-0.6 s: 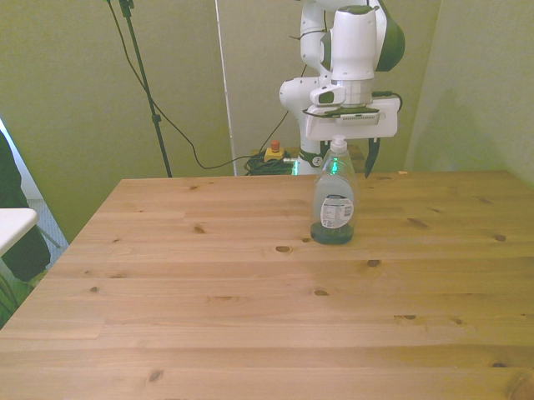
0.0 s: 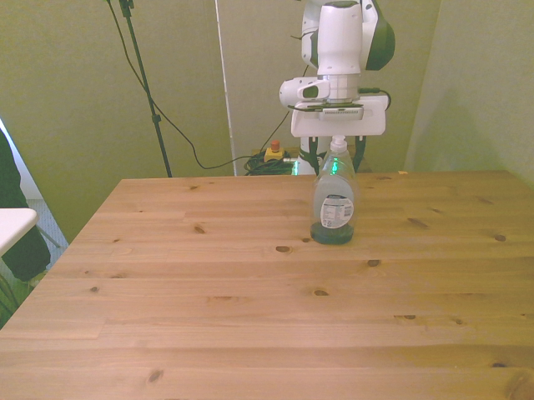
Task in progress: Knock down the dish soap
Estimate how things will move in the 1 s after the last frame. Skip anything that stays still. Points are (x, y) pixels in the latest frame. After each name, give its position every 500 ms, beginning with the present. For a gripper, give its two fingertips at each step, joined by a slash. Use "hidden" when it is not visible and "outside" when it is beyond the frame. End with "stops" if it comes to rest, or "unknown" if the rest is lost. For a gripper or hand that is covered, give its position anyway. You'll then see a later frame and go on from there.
robot gripper: (317, 175)/(355, 174) (323, 174)/(346, 174) (332, 179)/(342, 179)

